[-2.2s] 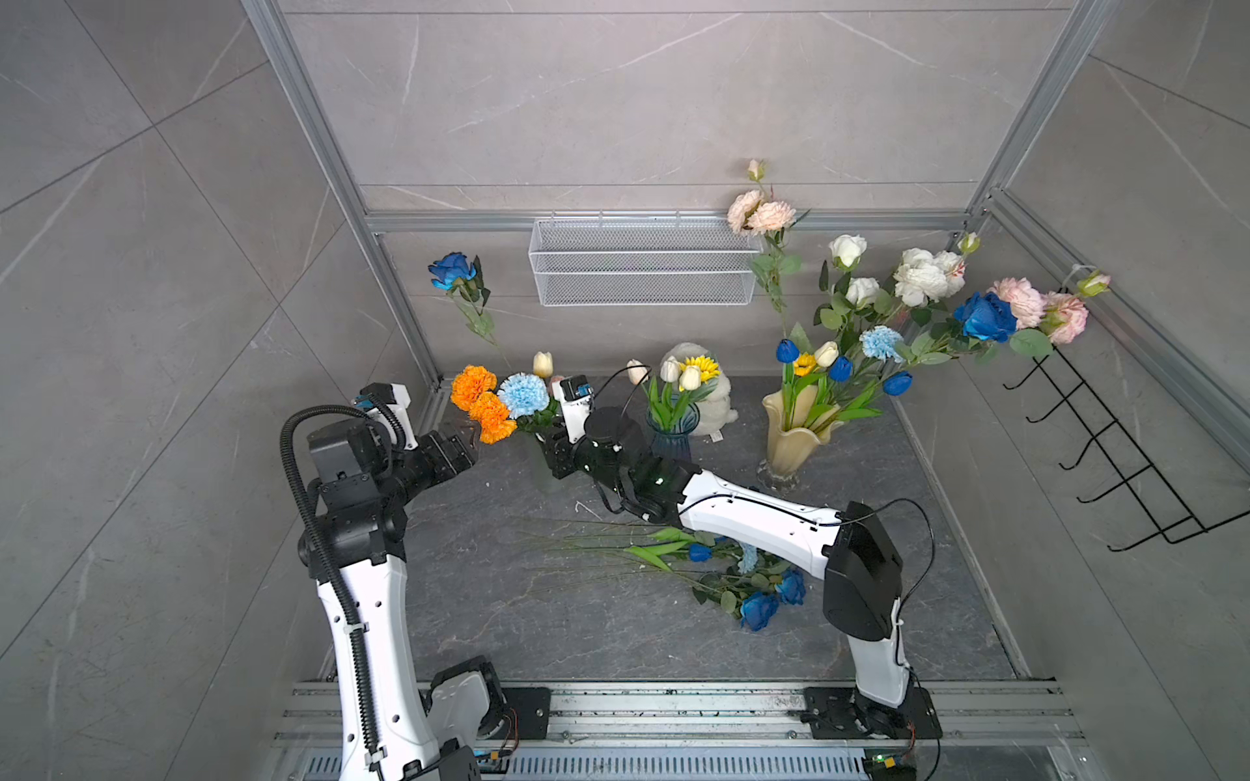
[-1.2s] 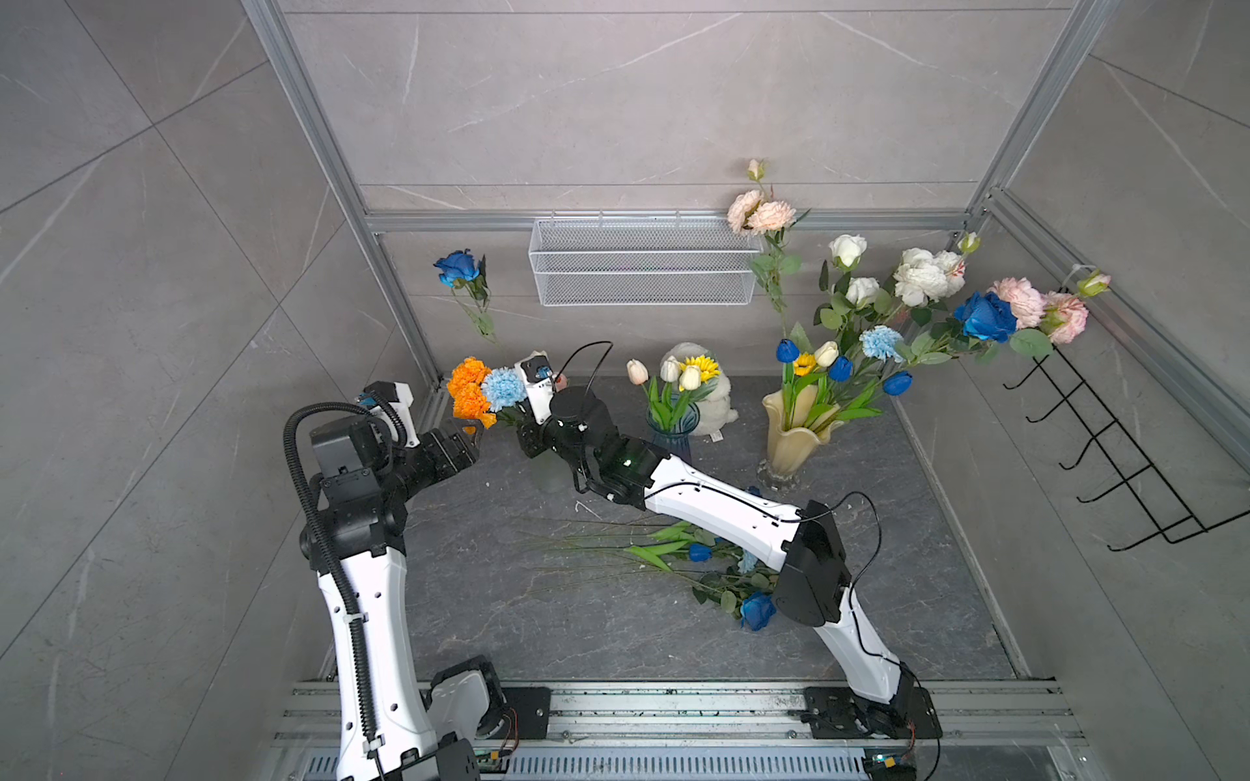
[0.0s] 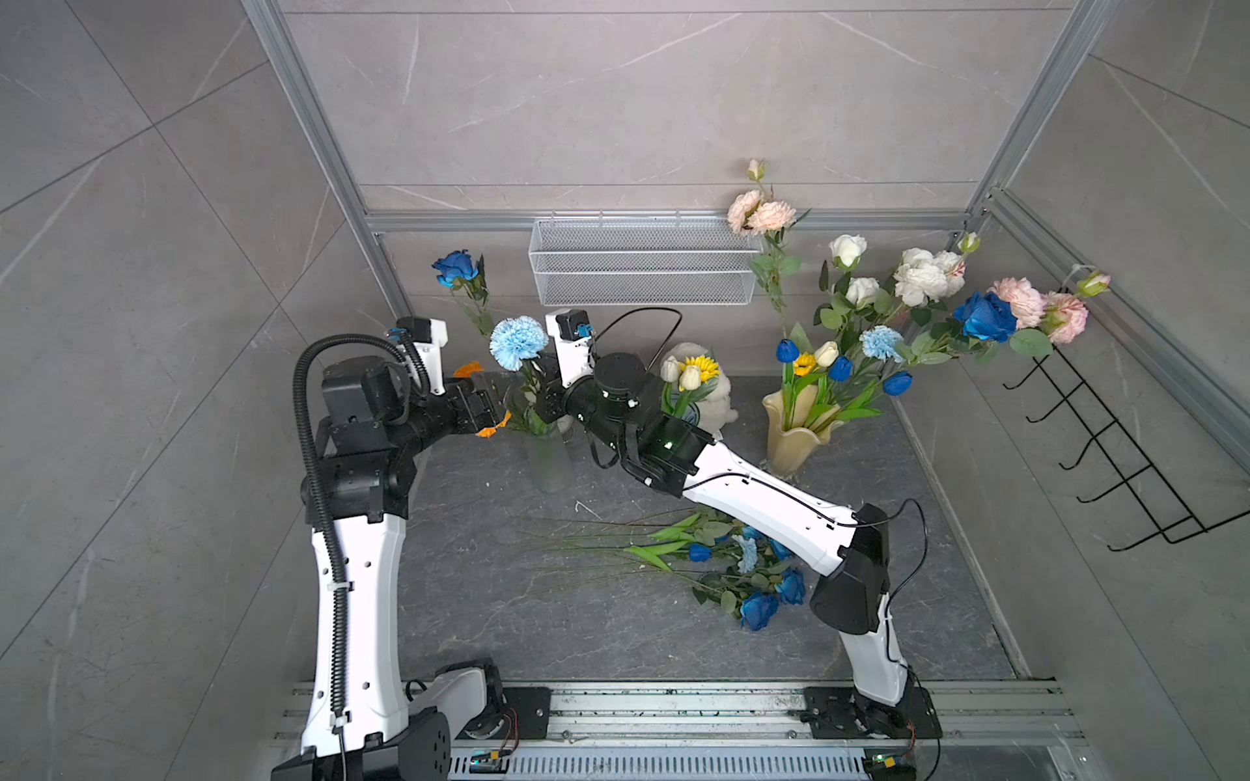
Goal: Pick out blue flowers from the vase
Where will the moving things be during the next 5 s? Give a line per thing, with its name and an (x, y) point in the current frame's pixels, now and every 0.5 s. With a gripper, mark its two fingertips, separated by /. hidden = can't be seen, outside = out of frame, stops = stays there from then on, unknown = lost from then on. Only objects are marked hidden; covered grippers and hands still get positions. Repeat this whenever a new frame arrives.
light blue carnation: (525, 369) (527, 340) (525, 339) (519, 333) (505, 318) (498, 306) (684, 461) (687, 512) (683, 502) stops
robot's left gripper: (475, 382)/(515, 378) (499, 365)/(537, 372) (517, 344)/(536, 352) (532, 339)/(535, 340) (523, 324)/(526, 325) (513, 292)/(516, 294) (681, 462)/(681, 465) (667, 542)/(667, 544) (682, 526)/(682, 529) (685, 498)/(690, 525) (619, 401)/(648, 432)
robot's right gripper: (528, 354)/(530, 353) (529, 322)/(532, 321) (525, 323)/(528, 322) (523, 321)/(525, 320) (535, 340)/(591, 317) (745, 324)/(812, 322) (792, 348)/(861, 352) (813, 357)/(881, 364) (800, 365)/(867, 371) (794, 367)/(859, 372) (682, 352)/(736, 345)

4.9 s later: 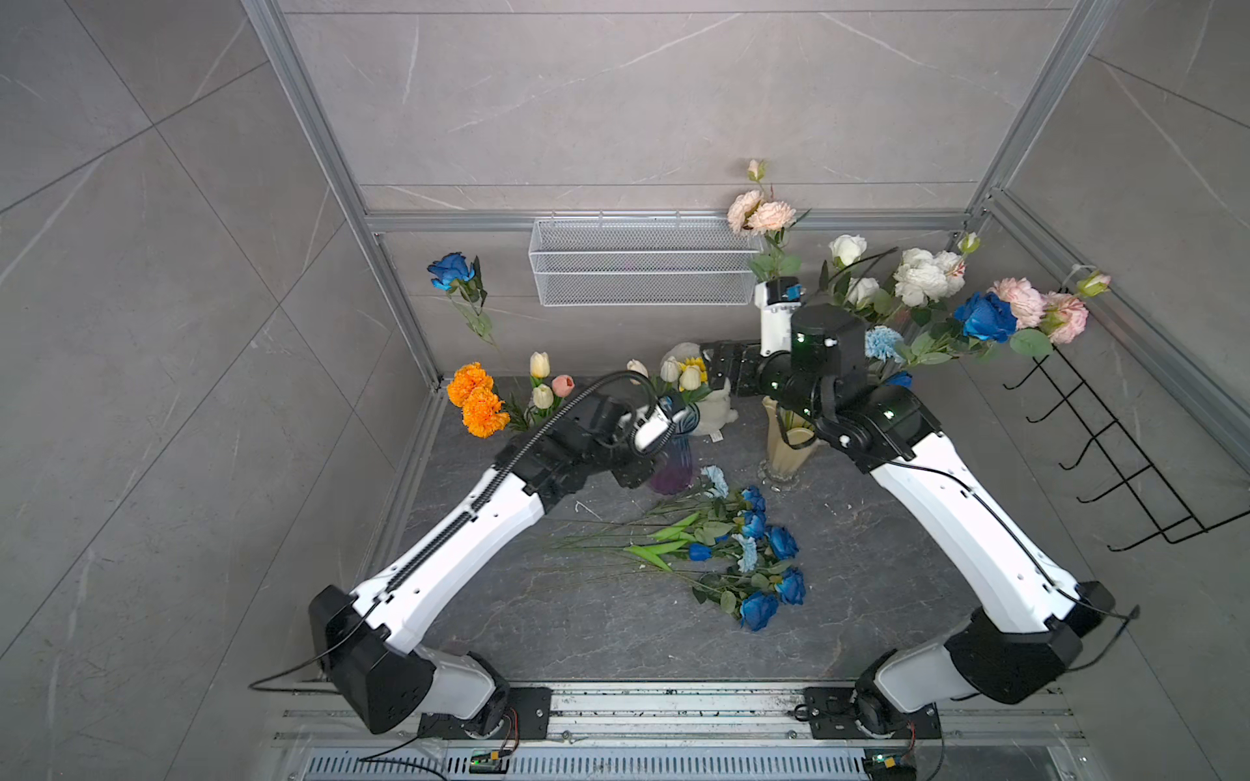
long-stemmed blue rose: (475, 322) (475, 322) (475, 322) (477, 321) (482, 317) (486, 312) (486, 298) (459, 256) (417, 257) (375, 303) (375, 332)
orange marigold sprig: (486, 406) (486, 406) (486, 406) (486, 406) (486, 406) (486, 406) (486, 406) (486, 406) (484, 412) (481, 422) (531, 391)
robot's left gripper: (640, 422)/(664, 456) (501, 326)/(541, 336) (468, 327)/(504, 327) (473, 339)/(503, 336) (479, 339)/(503, 337) (500, 335)/(513, 335) (508, 324)/(509, 324) (493, 282)/(494, 282) (421, 248)/(423, 249) (384, 328)/(387, 328) (385, 348)/(388, 348)
robot's right gripper: (701, 348)/(757, 343) (558, 400)/(605, 386) (548, 414)/(593, 407) (543, 421)/(587, 419) (540, 418)/(583, 417) (542, 422)/(584, 421) (542, 423)/(585, 421) (543, 422)/(586, 420) (544, 407)/(589, 403) (618, 356)/(667, 353) (664, 365)/(713, 365)

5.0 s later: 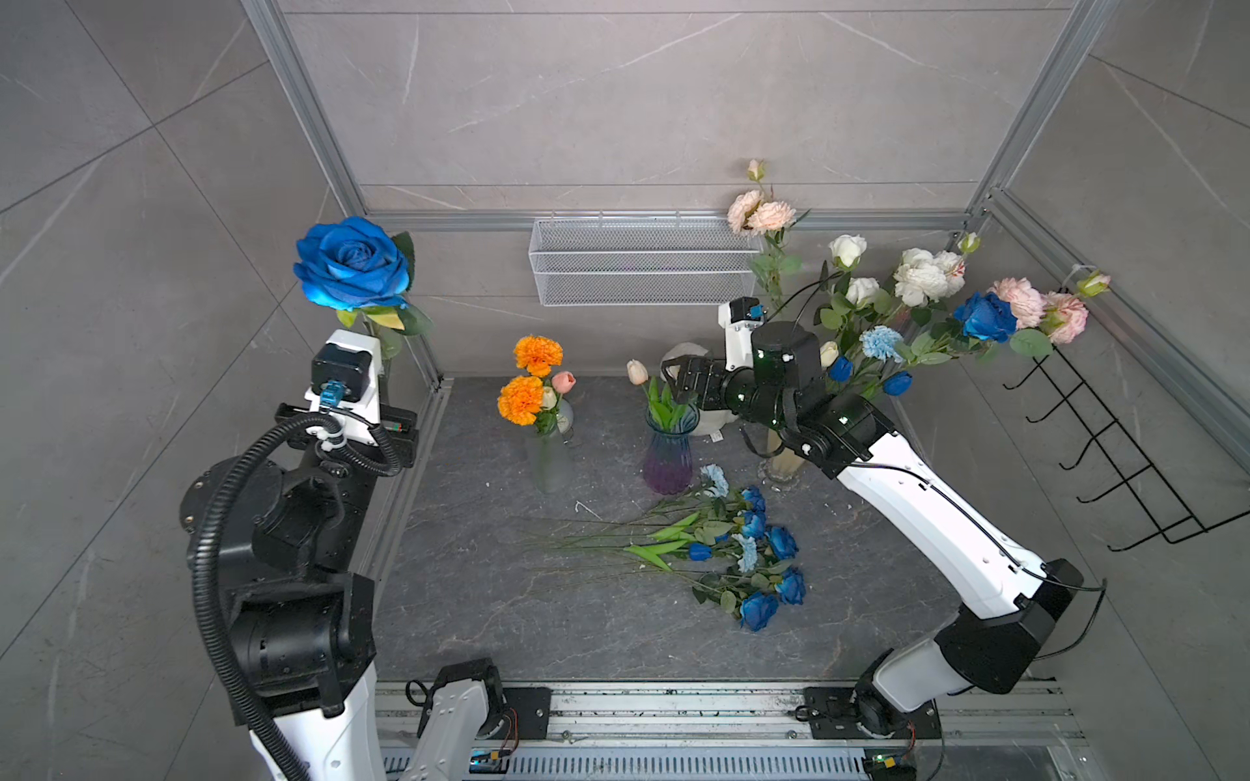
long-stemmed blue rose: (375, 332) (410, 359) (516, 433) (648, 496) (703, 521) (715, 522) stops
robot's left gripper: (385, 348)/(388, 348) (409, 380)/(412, 381) (528, 465)/(530, 466) (627, 503)/(628, 505) (673, 519)/(674, 521) (697, 520)/(697, 522) (703, 499)/(709, 525) (749, 386)/(769, 418) (761, 353)/(788, 380) (767, 353)/(795, 381) (764, 376)/(791, 402)
robot's right gripper: (664, 365)/(713, 365) (702, 350)/(752, 353) (752, 357)/(803, 366) (769, 366)/(819, 379) (837, 404)/(880, 431) (834, 443)/(858, 480) (856, 425)/(868, 458) (861, 420)/(868, 444) (853, 403)/(862, 428) (824, 397)/(836, 419) (823, 401)/(833, 414)

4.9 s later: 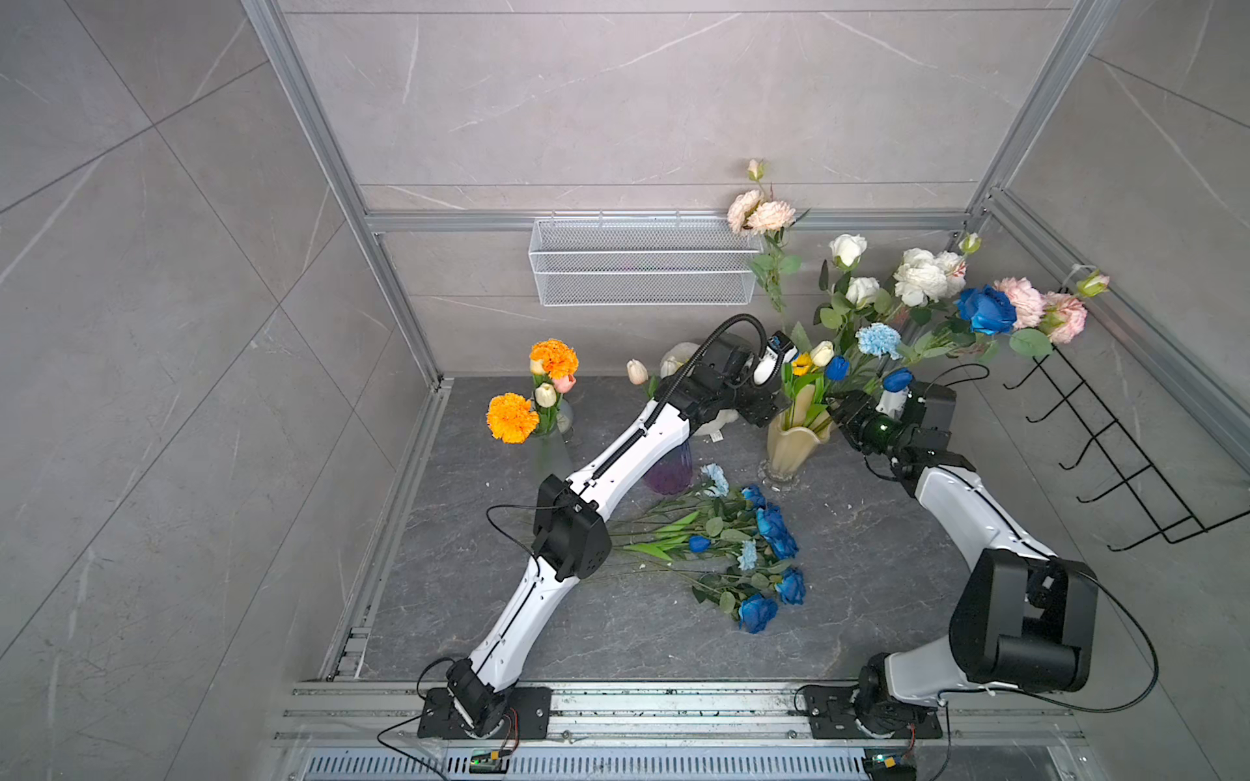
blue tulip: (787, 387) (787, 389) (785, 389) (785, 390) (786, 395) (785, 405) (781, 414) (781, 414) (781, 413) (779, 386) (725, 363)
blue tulip: (820, 396) (816, 414) (809, 418) (803, 430) (803, 437) (801, 450) (799, 463) stops
cream ruffled vase: (793, 437) (791, 435) (789, 433) (791, 439) (791, 447) (790, 456) (789, 465) stops
robot's left gripper: (764, 377)/(791, 403) (765, 377)/(792, 403) (759, 376)/(787, 401) (757, 371)/(785, 397) (761, 367)/(789, 394) (762, 371)/(790, 398) (764, 374)/(793, 402) (768, 375)/(797, 401) (774, 385)/(790, 397) (792, 388)/(795, 390) (770, 309)/(772, 312)
robot's right gripper: (822, 397)/(833, 414) (825, 411)/(834, 419) (822, 414)/(831, 420) (824, 426)/(832, 430) (826, 438)/(832, 441) (822, 448)/(829, 451) (823, 458)/(830, 461) stops

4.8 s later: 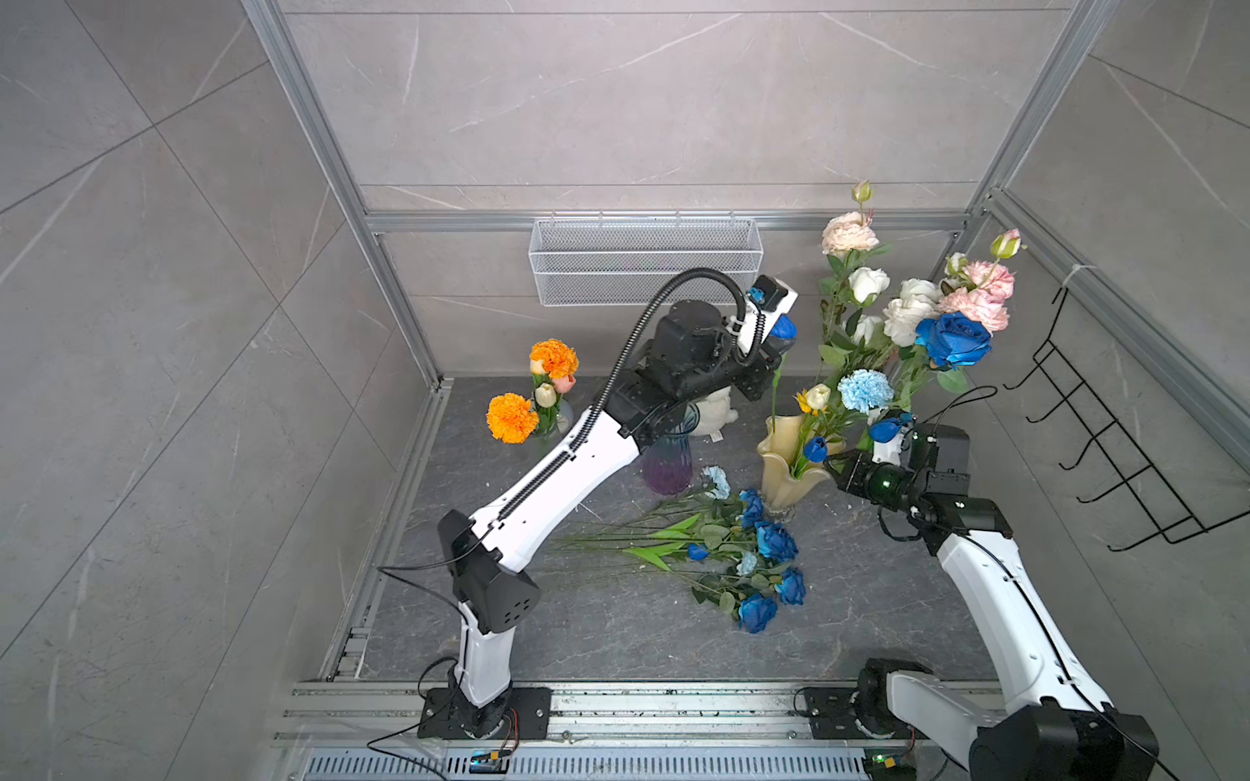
blue tulip: (777, 367) (646, 357) (671, 483) (682, 526) (682, 534) stops
blue tulip: (801, 465) (801, 465) (801, 465) (801, 465) (799, 471) (799, 473) (799, 473) hidden (799, 467) (799, 464) (789, 436)
robot's left gripper: (790, 338)/(792, 340) (678, 328)/(681, 332) (649, 493)/(650, 496) (674, 529)/(675, 533) (686, 519)/(689, 537) (693, 504)/(699, 532) (763, 434)/(782, 475) (791, 463)/(808, 502) (798, 439)/(818, 469) (809, 441)/(818, 452) (810, 436)/(813, 441)

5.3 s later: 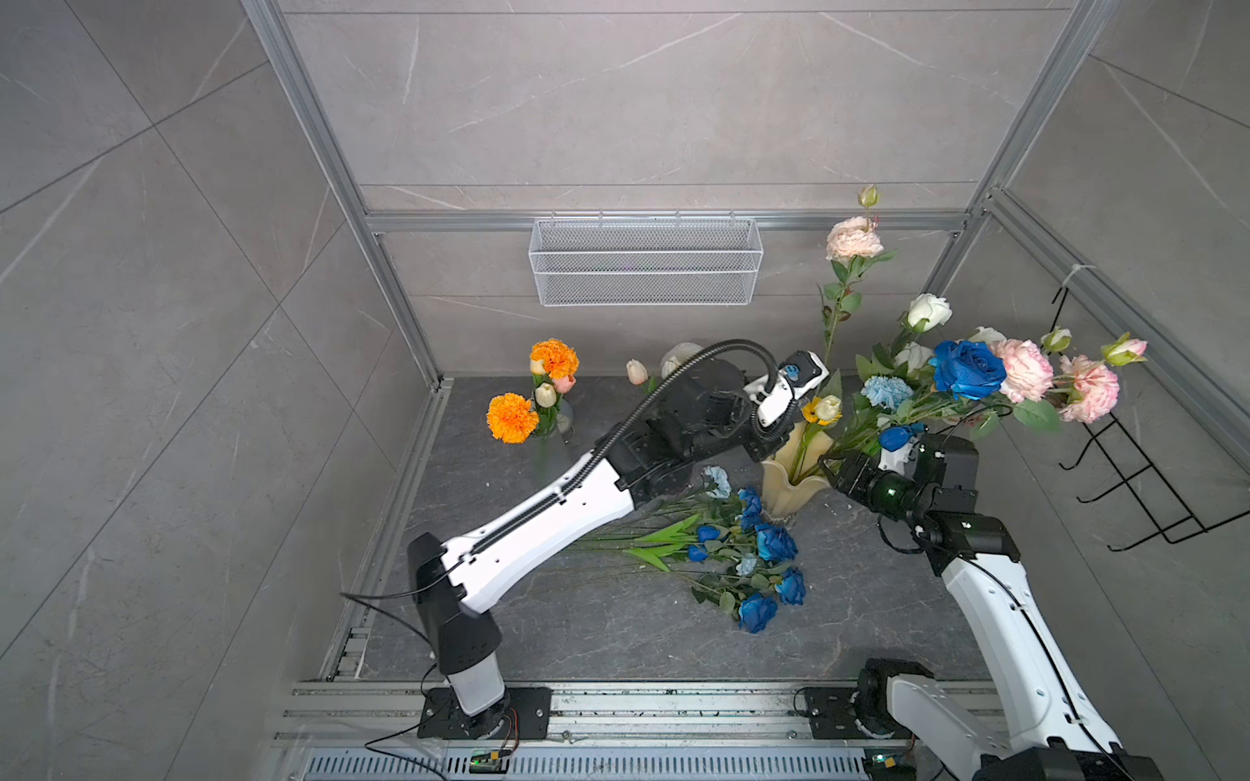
blue tulip: (783, 418) (695, 404) (677, 462) (669, 505) (677, 522) (679, 530) (672, 538) stops
robot's left gripper: (799, 394)/(805, 403) (683, 344)/(695, 358) (636, 444)/(644, 457) (653, 493)/(656, 507) (667, 516)/(669, 535) (676, 518)/(678, 547) (684, 510)/(688, 544) (719, 459)/(728, 496) (776, 432)/(790, 474) (819, 455)/(832, 497) (835, 458)/(848, 502)
robot's right gripper: (819, 459)/(838, 469) (818, 457)/(837, 468) (816, 456)/(839, 469) (815, 450)/(849, 471) (821, 459)/(853, 481) (831, 469)/(864, 494) (838, 481)/(871, 508) (832, 494)/(863, 522) (832, 511)/(856, 541) (852, 501)/(877, 539) (855, 489)/(882, 529)

